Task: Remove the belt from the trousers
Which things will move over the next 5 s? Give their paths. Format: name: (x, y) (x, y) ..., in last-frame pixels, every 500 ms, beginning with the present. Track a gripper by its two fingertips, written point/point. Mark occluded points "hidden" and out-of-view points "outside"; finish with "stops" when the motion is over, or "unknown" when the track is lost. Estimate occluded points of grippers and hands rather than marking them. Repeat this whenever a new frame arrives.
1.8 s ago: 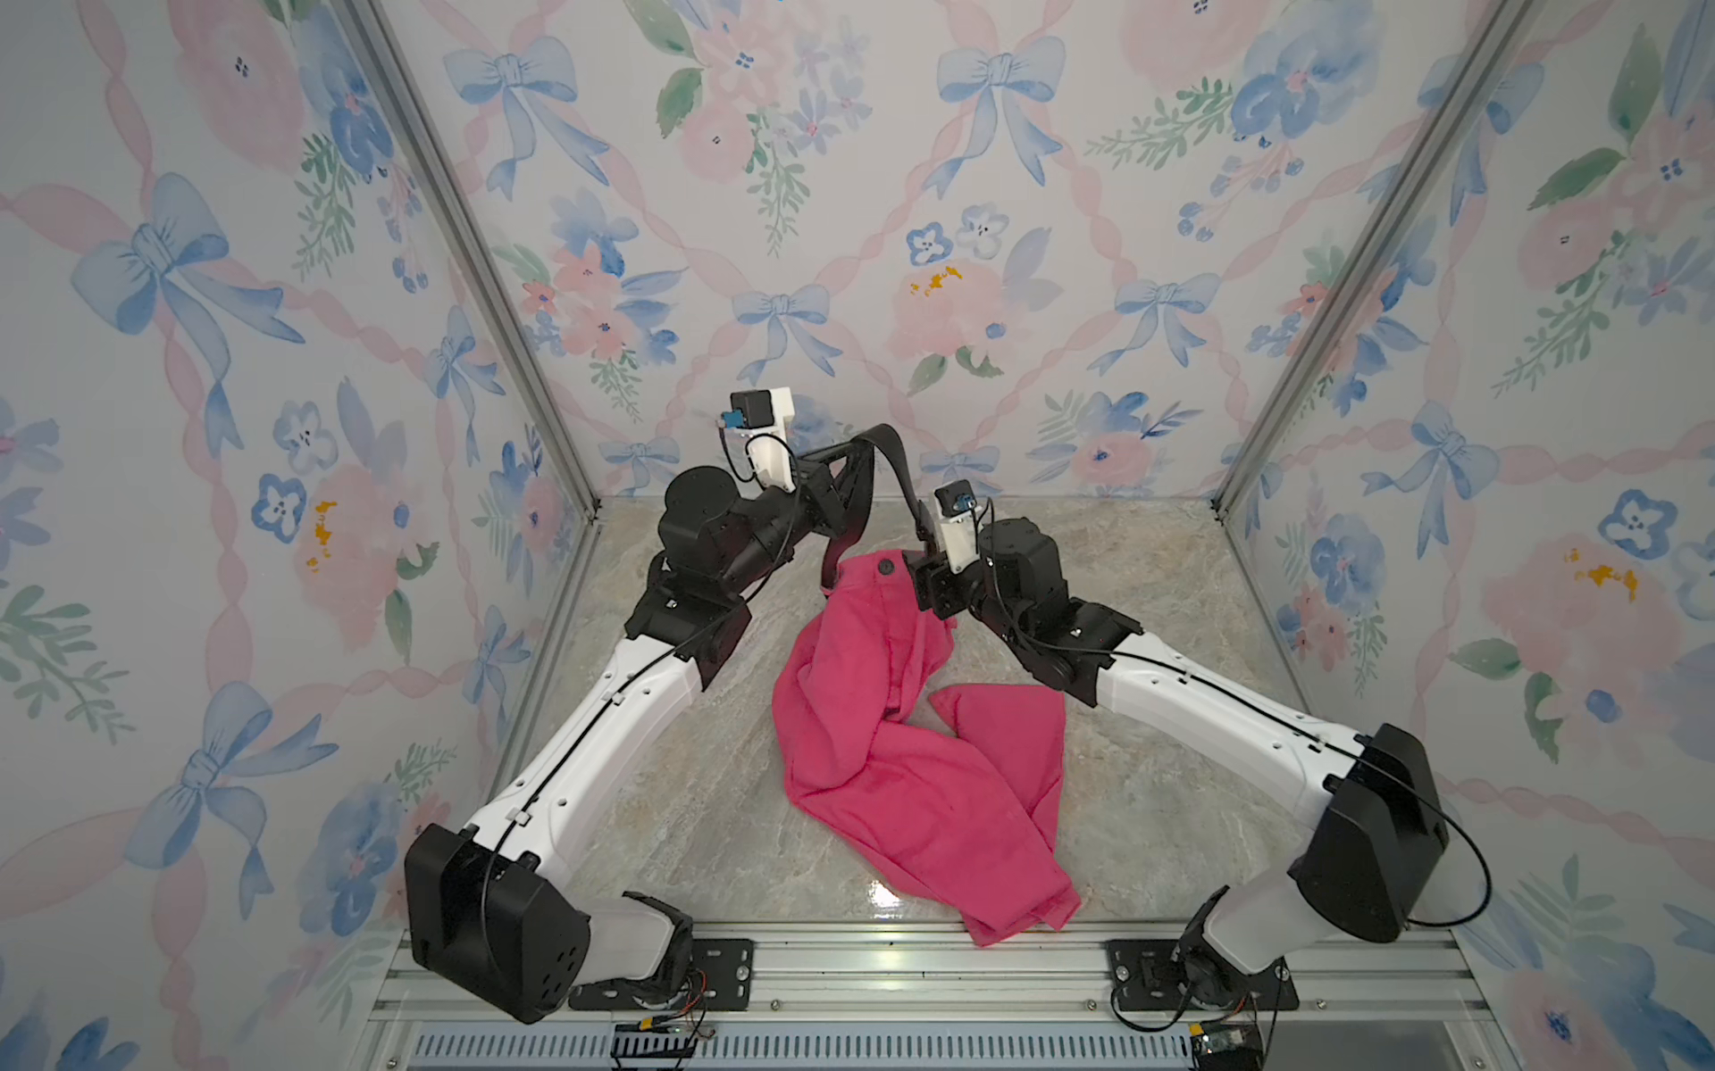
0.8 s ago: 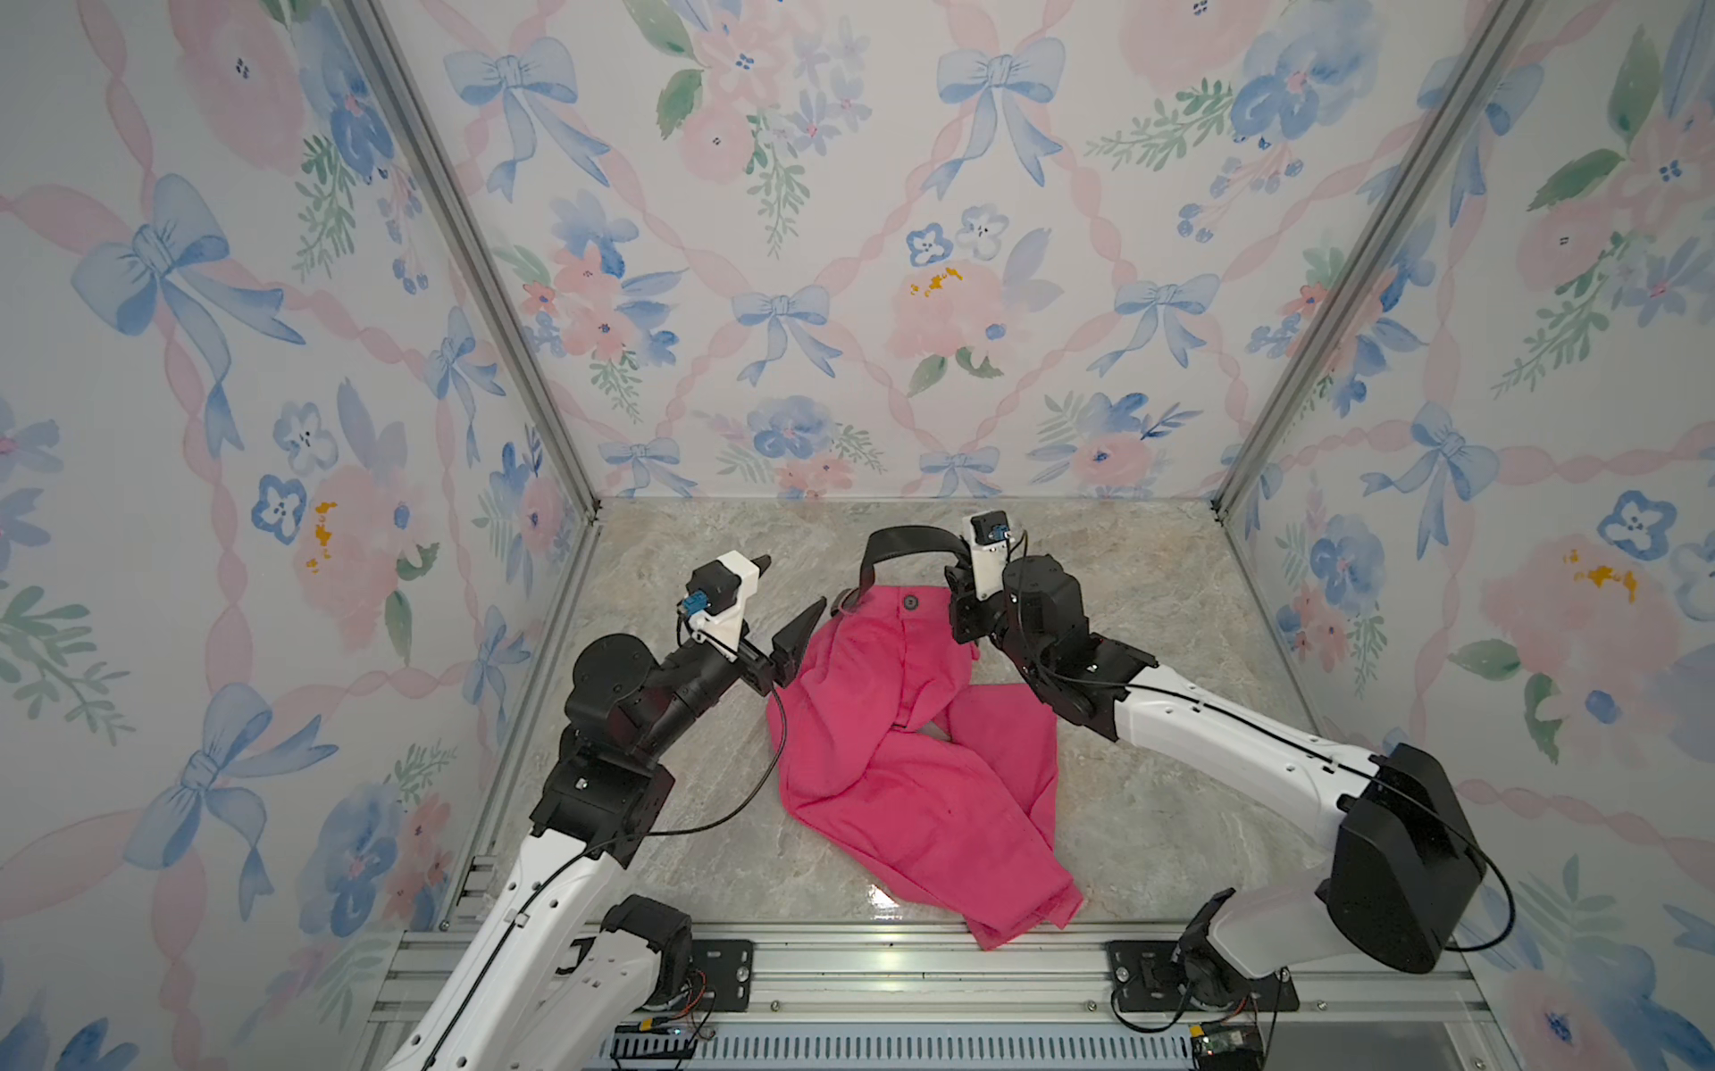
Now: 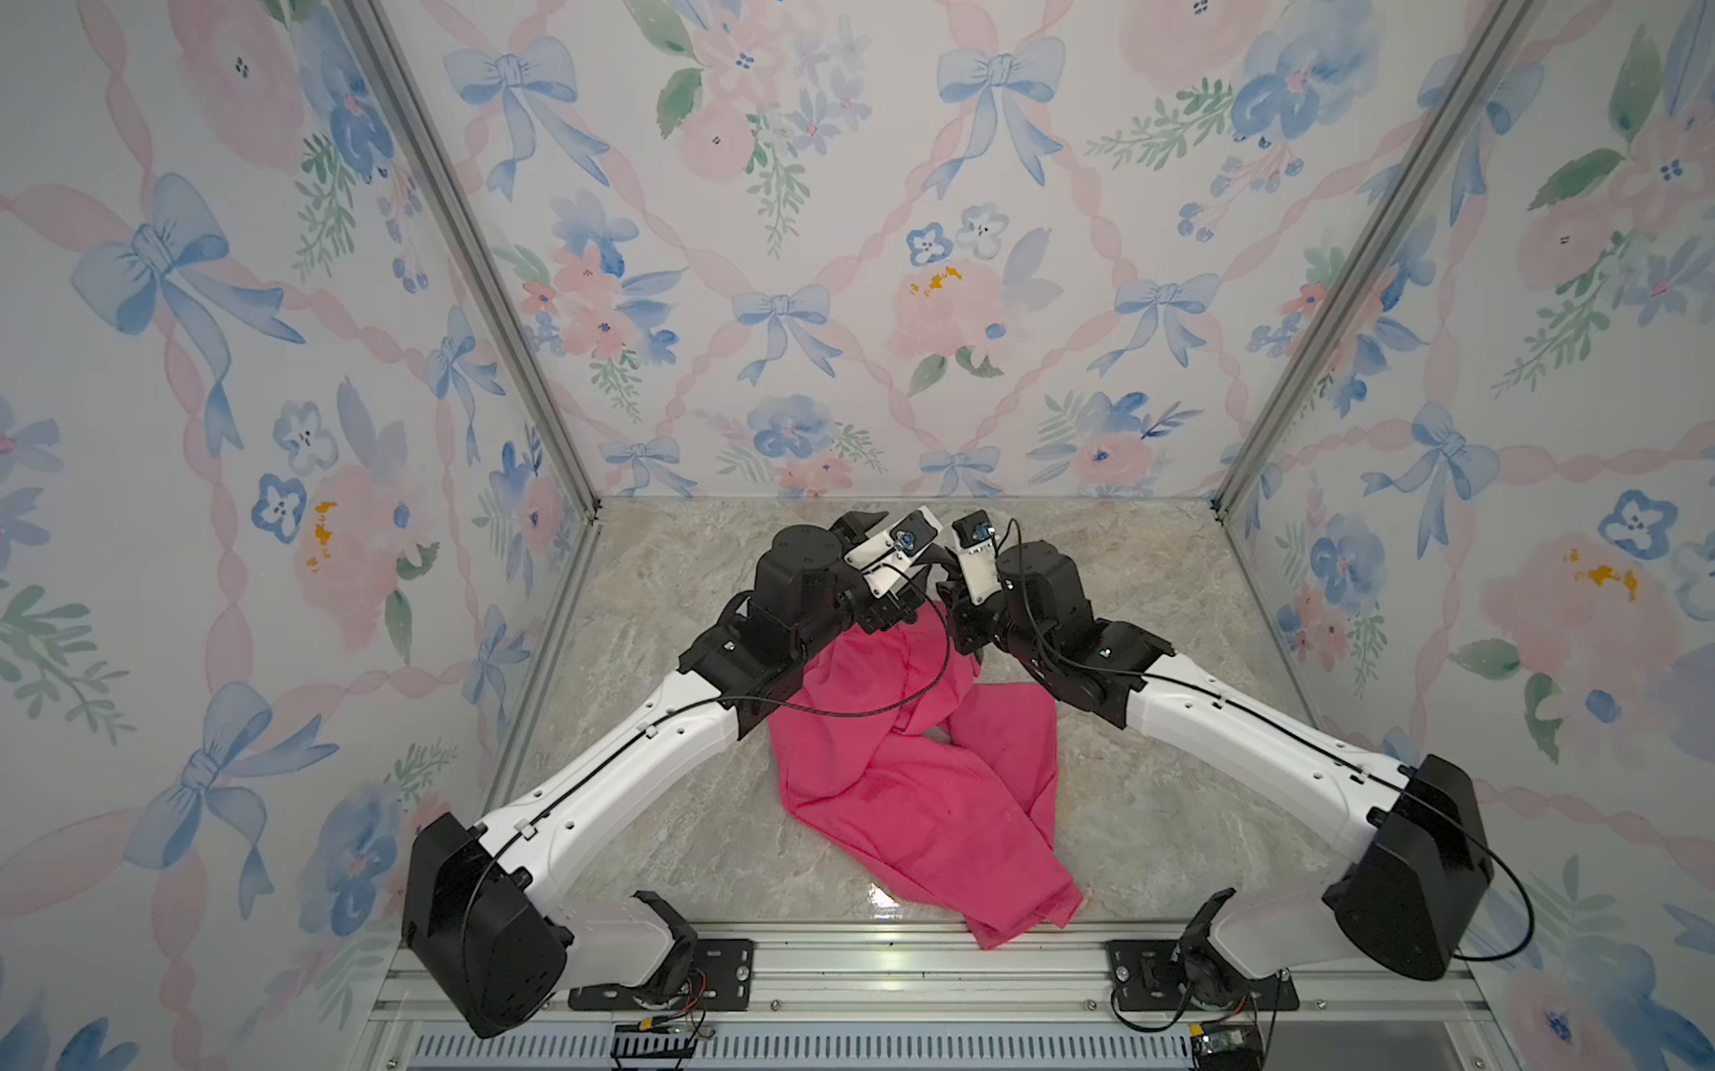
robot's left gripper: (886, 519)/(927, 568) (911, 529)/(915, 534) (914, 528)/(918, 533) (915, 530)/(920, 535) (916, 533)/(921, 538) (915, 536)/(920, 541) (915, 547)/(920, 551) (921, 549)/(926, 553) (924, 541)/(929, 544) (920, 515)/(925, 517) (910, 513)/(916, 514)
robot's right gripper: (938, 587)/(948, 582) (918, 563)/(960, 548) (944, 565)/(961, 560) (938, 565)/(963, 558) (937, 559)/(960, 553) (939, 562)/(954, 559) (937, 572)/(946, 570) (933, 570)/(937, 569) (935, 562)/(945, 561) (956, 584)/(983, 579) (932, 553)/(971, 540)

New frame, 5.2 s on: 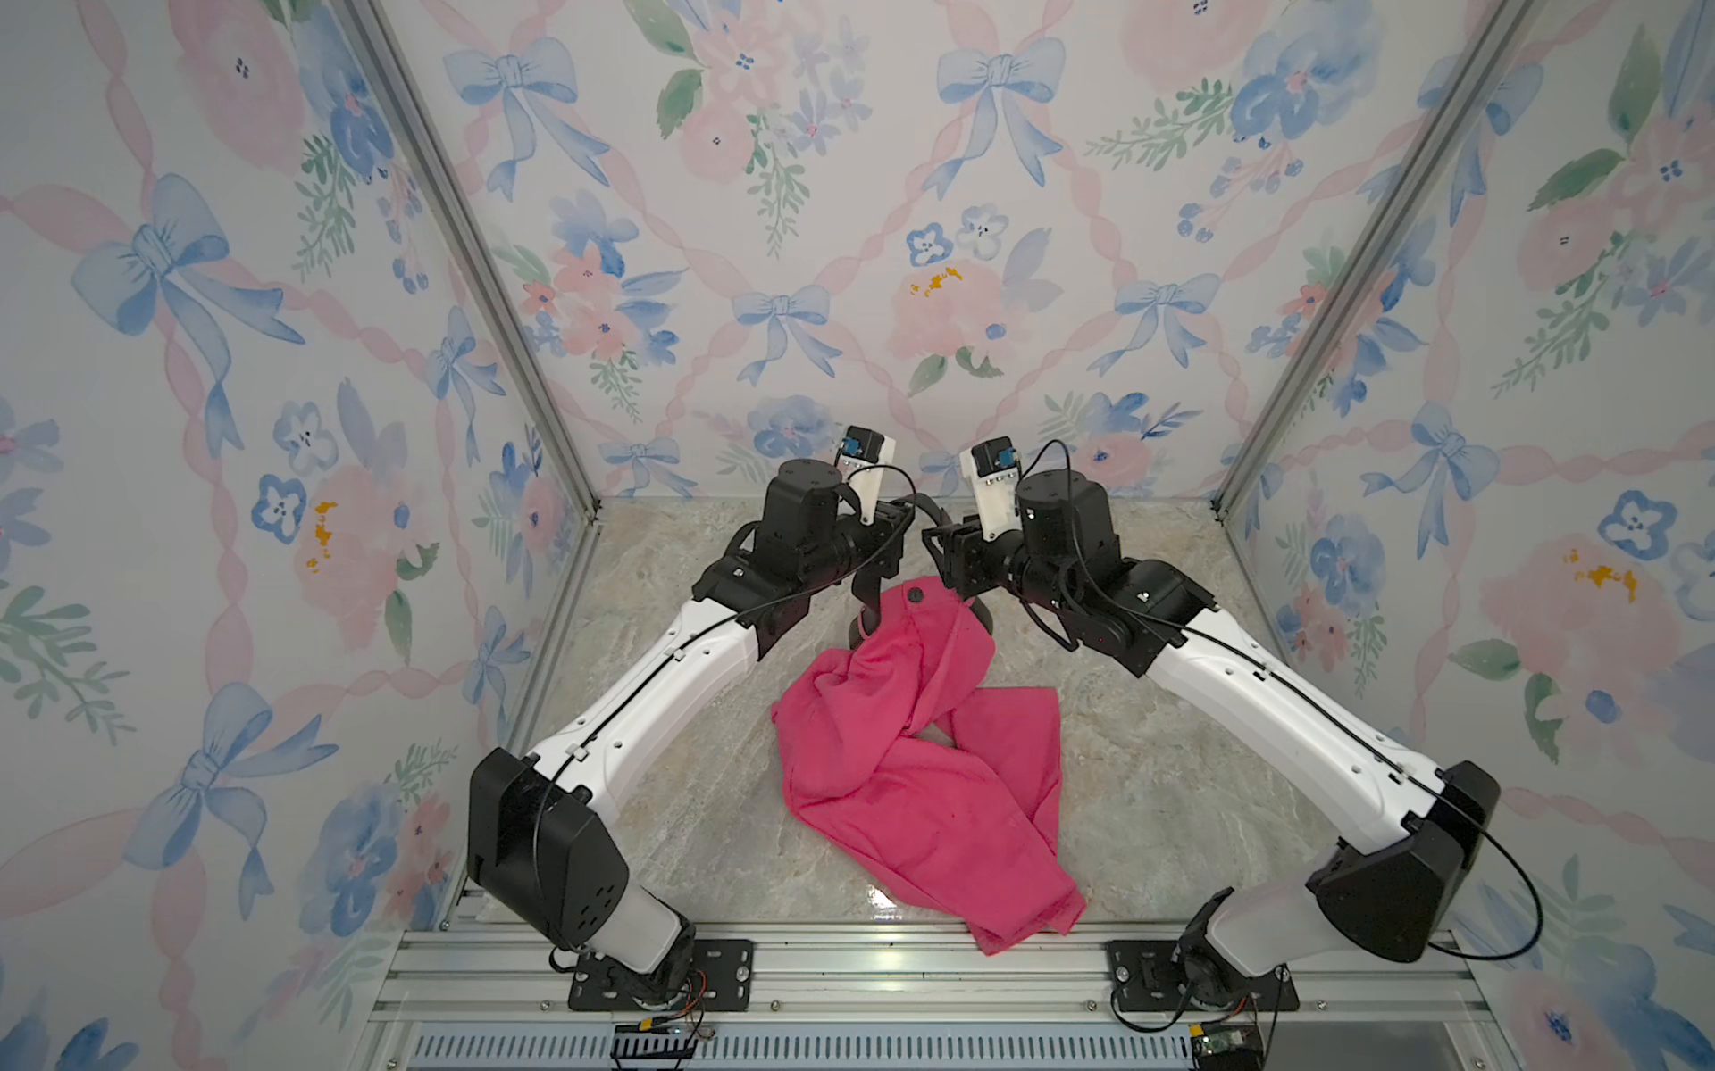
black belt: (922, 565) (914, 576) (906, 580) (898, 583) (888, 589) (887, 584) (885, 582) (884, 578) (918, 466) (900, 534) (885, 592)
robot's left gripper: (908, 513)/(914, 515) (910, 519)/(916, 521) (904, 523)/(910, 525) (908, 525)/(913, 528) (906, 530)/(911, 531) (902, 529)/(907, 529) (907, 518)/(912, 518) (909, 523)/(914, 522) (887, 417)/(890, 417) (840, 477)/(844, 476) (826, 554)/(830, 553)
robot's right gripper: (925, 534)/(963, 521) (933, 527)/(939, 525) (919, 537)/(923, 535) (916, 544)/(922, 543) (909, 551)/(911, 551) (901, 549)/(906, 548) (905, 540)/(908, 539) (906, 544)/(911, 543) (942, 665)/(954, 665) (969, 630)/(970, 630) (981, 635)/(1013, 636)

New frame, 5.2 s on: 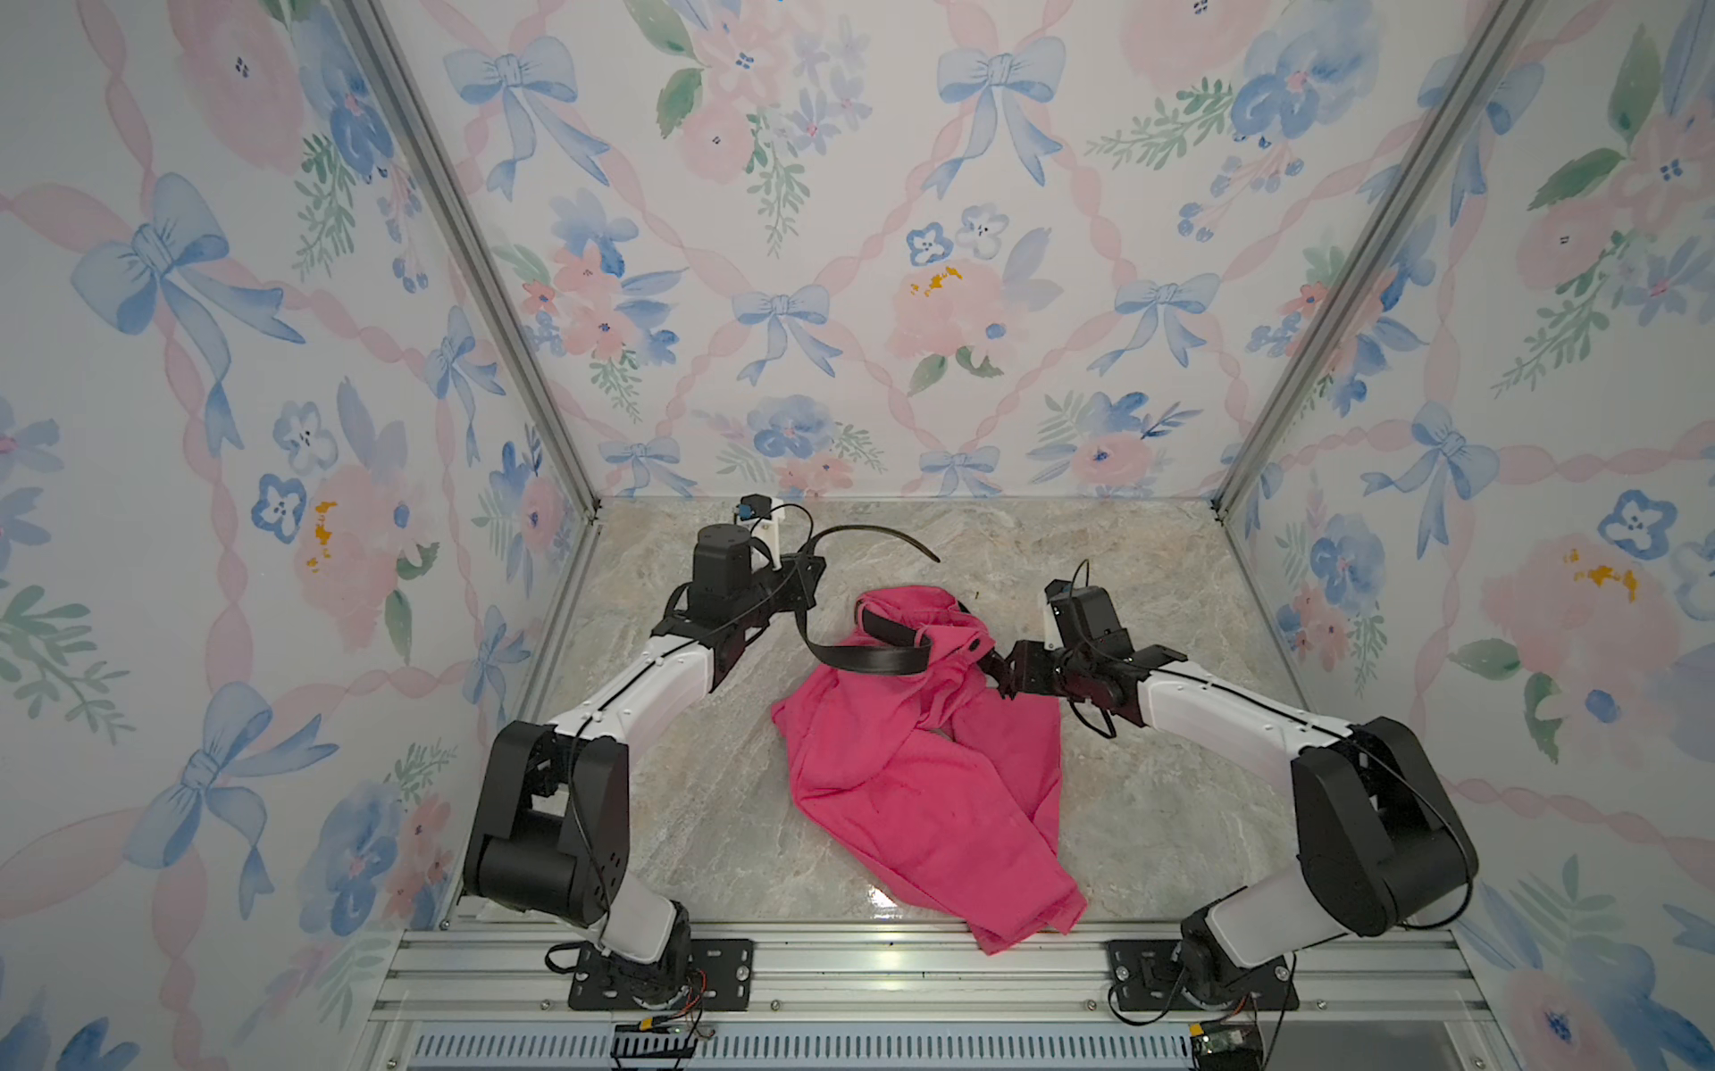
pink trousers: (930, 763) (930, 763) (932, 752) (932, 742) (930, 735) (919, 704) (903, 691) stops
black belt: (882, 608) (879, 613) (840, 666) (833, 728) (830, 716) (812, 665) (801, 655) (800, 657) (847, 633) (914, 594) (946, 599)
robot's left gripper: (820, 566)/(824, 565) (807, 573)/(813, 572) (785, 567)/(819, 570) (902, 613)/(938, 643) (928, 578)/(931, 580) (803, 486)/(807, 486) (832, 494)/(836, 494) (849, 507)/(853, 507) (844, 520)/(848, 520) (815, 502)/(818, 502) (855, 516)/(859, 517)
robot's right gripper: (1003, 664)/(1036, 667) (980, 670)/(985, 670) (972, 602)/(980, 598) (961, 595)/(970, 589) (965, 596)/(974, 590) (985, 617)/(994, 612) (969, 596)/(1009, 580) (877, 536)/(917, 514) (945, 554)/(948, 553) (1018, 595)/(1059, 593) (904, 517)/(949, 486)

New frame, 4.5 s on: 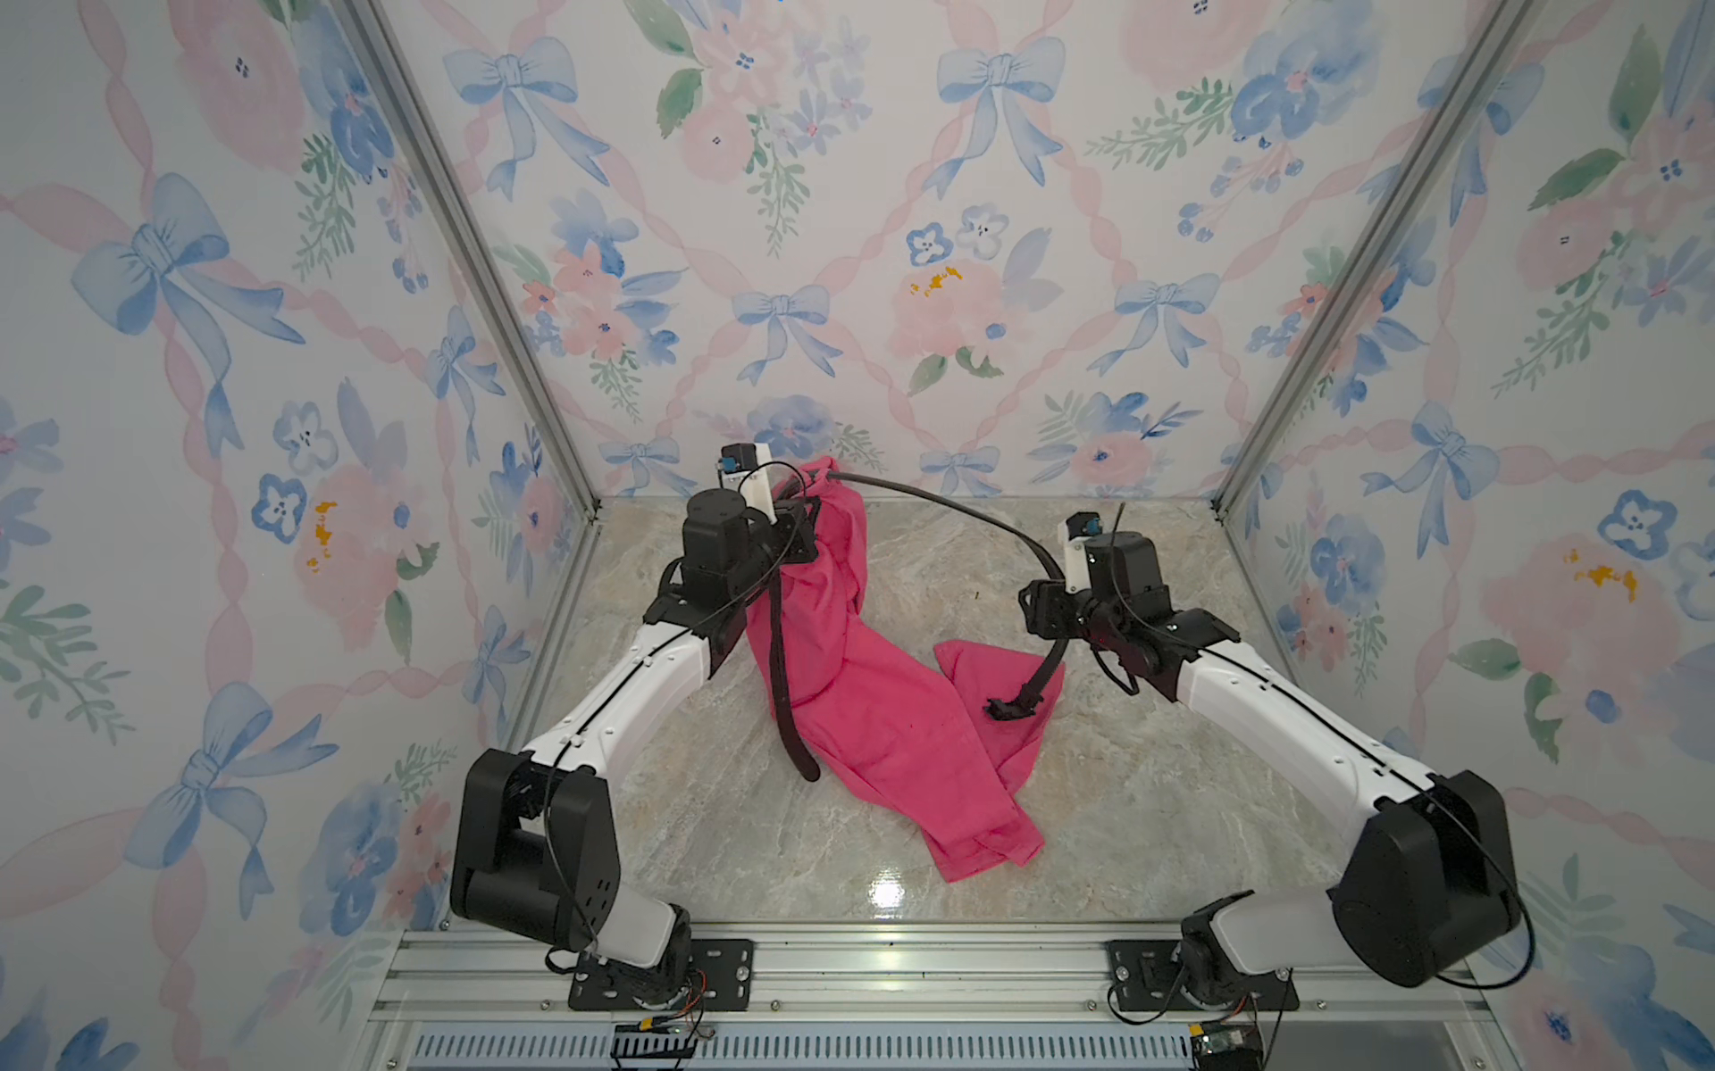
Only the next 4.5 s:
black belt: (914, 594) (946, 599) (978, 603) (1058, 619) (1158, 645) (1107, 633) (1057, 621) (1026, 613) stops
robot's left gripper: (815, 502)/(818, 502) (855, 516)/(859, 517) (848, 531)/(851, 532) (825, 534)/(828, 534) (742, 530)/(745, 529) (786, 580)/(833, 576) (671, 580)/(743, 573) (663, 654)/(732, 651) (679, 658)/(744, 658) (678, 653)/(744, 653)
robot's right gripper: (1018, 595)/(1058, 593) (904, 517)/(949, 486) (936, 544)/(939, 542) (1106, 559)/(1109, 559) (1203, 582)/(1204, 584) (1026, 562)/(1066, 573) (1110, 620)/(1180, 630) (1147, 673)/(1219, 687) (1119, 648)/(1185, 658) (1105, 634)/(1171, 638)

